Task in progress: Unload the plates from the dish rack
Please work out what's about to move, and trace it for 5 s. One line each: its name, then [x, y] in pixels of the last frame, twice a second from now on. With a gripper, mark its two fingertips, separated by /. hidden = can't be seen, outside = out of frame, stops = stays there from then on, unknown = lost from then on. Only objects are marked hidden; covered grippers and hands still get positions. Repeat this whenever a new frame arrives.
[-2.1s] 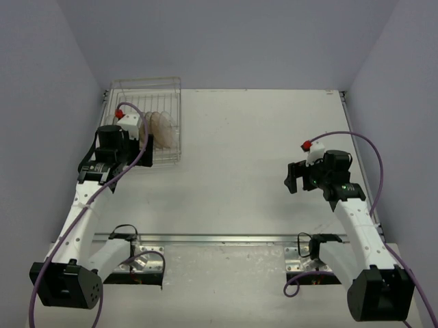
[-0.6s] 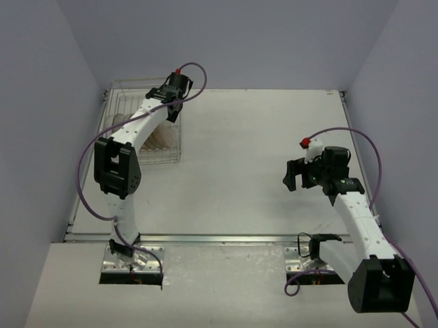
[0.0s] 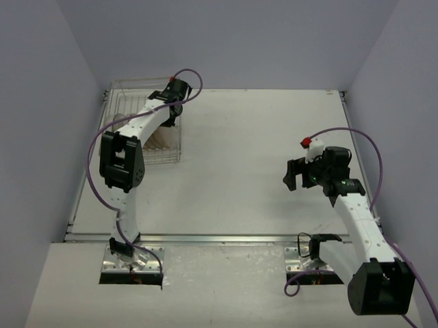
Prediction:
clear glass plate: [168, 131] [168, 123] hidden [195, 120] [202, 126] [206, 134] [230, 141] [264, 145] [280, 147] stops
robot's left gripper: [158, 123]/[160, 124] [154, 113]/[154, 113] [141, 88]/[141, 88] [175, 112]/[175, 112] [185, 122]/[185, 122] [194, 136]/[194, 136] [169, 134]/[189, 131] [143, 122]/[168, 123] [136, 125]/[161, 125] [135, 127]/[159, 126] [140, 108]/[156, 108]
robot's right gripper: [283, 179]/[304, 172] [283, 179]/[304, 172] [282, 173]/[303, 168] [272, 146]/[287, 147] [241, 126]/[252, 132] [216, 148]/[222, 150] [233, 146]/[233, 146] [282, 156]/[282, 156] [294, 149]/[295, 149] [296, 147]/[301, 148] [291, 129]/[309, 131]

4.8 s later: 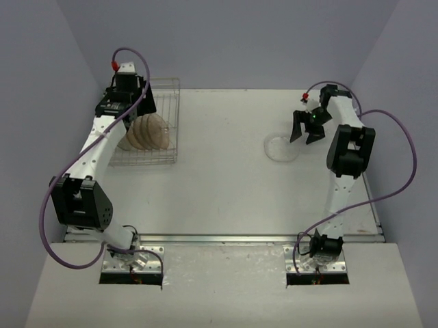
pinkish-brown glass plate: [159, 131] [159, 131] [160, 132] [160, 130] hidden hidden [192, 121] [199, 126] [201, 129] [245, 123] [285, 134]
robot's left gripper: [129, 109]/[150, 106] [147, 124]/[158, 125] [146, 125]/[154, 127] [147, 125]/[147, 125] [138, 103]/[138, 103] [155, 94]/[155, 94] [175, 121]/[175, 121] [183, 126]/[183, 126] [183, 129]/[186, 129] [156, 123]/[179, 121] [149, 119]/[173, 120]
robot's right gripper: [291, 141]/[306, 142] [291, 127]/[310, 130] [284, 139]/[300, 144] [283, 137]/[299, 142] [283, 136]/[298, 142] [273, 123]/[285, 128] [228, 132]/[240, 133] [217, 136]/[225, 139] [217, 133]/[217, 134] [260, 123]/[260, 123] [306, 132]/[306, 132]

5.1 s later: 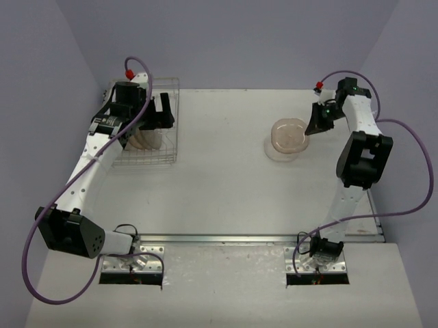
pinkish-brown glass plate: [290, 136] [284, 142] [281, 147] stops
robot's left gripper: [149, 119]/[173, 120] [150, 122]/[174, 123] [147, 123]/[171, 123] [125, 117]/[145, 116] [133, 126]/[139, 127] [131, 121]/[139, 122] [137, 118]/[140, 118] [138, 119]/[141, 119] [139, 123]/[142, 124] [139, 121]/[139, 121] [144, 90]/[144, 90]
robot's right gripper: [305, 133]/[305, 133] [299, 140]/[299, 140] [291, 140]/[303, 143] [297, 114]/[315, 116] [285, 145]/[302, 148] [285, 143]/[301, 147] [284, 143]/[300, 147] [284, 143]/[300, 147] [284, 143]/[300, 147] [284, 143]/[299, 147] [282, 142]/[296, 146]

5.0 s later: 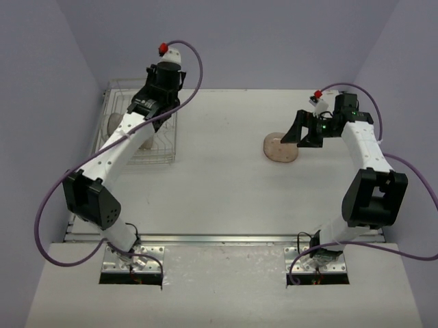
smoky grey glass plate: hidden [211, 139] [220, 155] [231, 154] [256, 147] [277, 141] [281, 142] [281, 147] stops
robot's left gripper: [147, 85]/[147, 85] [199, 126]/[199, 126] [209, 141]/[209, 141] [209, 143]/[209, 143] [182, 127]/[204, 139] [178, 132]/[201, 143] [178, 132]/[200, 143] [148, 124]/[169, 129] [131, 122]/[141, 124] [133, 120]/[142, 123] [130, 119]/[138, 121]
robot's right gripper: [282, 141]/[296, 145] [250, 147]/[263, 139] [238, 152]/[247, 148] [236, 154]/[236, 154] [268, 148]/[268, 148] [293, 145]/[293, 145] [293, 144]/[298, 146] [295, 128]/[309, 133] [288, 148]/[302, 153] stops

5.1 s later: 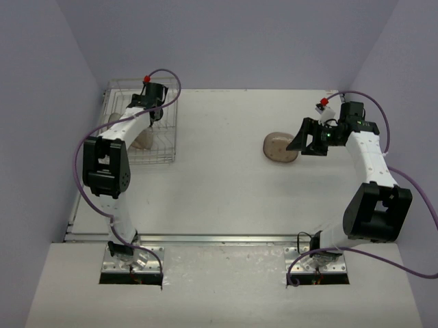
smoky grey glass plate: [144, 131] [142, 126] [140, 100] [185, 111] [194, 126] [196, 130] [200, 132] [241, 133] [274, 145] [286, 141] [285, 139]
robot's left gripper: [129, 119]/[136, 121] [129, 117]/[129, 117] [123, 90]/[123, 90] [165, 100]/[165, 100] [179, 123]/[179, 123] [179, 124]/[179, 124] [179, 127]/[191, 127] [166, 123]/[189, 123] [156, 118]/[180, 118] [154, 121]/[178, 120] [151, 123]/[175, 122]
robot's right gripper: [288, 148]/[300, 152] [288, 148]/[301, 152] [287, 145]/[300, 149] [255, 137]/[269, 139] [218, 130]/[232, 135] [213, 141]/[217, 143] [215, 144]/[215, 144] [256, 140]/[256, 140] [292, 158]/[292, 158] [302, 148]/[302, 148] [300, 149]/[300, 149]

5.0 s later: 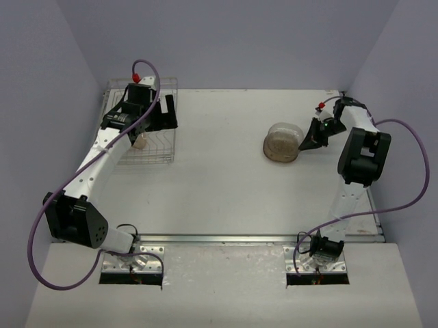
pinkish-brown glass plate: [134, 131] [134, 131] [134, 131] [134, 131] [134, 131] [134, 131] [133, 131] hidden [184, 110] [213, 125] [225, 128]
robot's left gripper: [151, 123]/[175, 122] [146, 123]/[171, 121] [125, 116]/[143, 117] [113, 124]/[123, 125] [118, 123]/[124, 124] [123, 130]/[126, 130] [120, 126]/[120, 126] [124, 91]/[124, 91] [181, 109]/[181, 109] [191, 123]/[191, 123] [178, 121]/[199, 126]
robot's right gripper: [300, 149]/[300, 149] [293, 135]/[307, 145] [295, 122]/[315, 119] [295, 157]/[317, 153] [295, 155]/[316, 152] [294, 156]/[315, 153] [293, 156]/[314, 153] [290, 151]/[310, 150] [256, 140]/[269, 139] [222, 126]/[233, 126] [233, 131]/[233, 131]

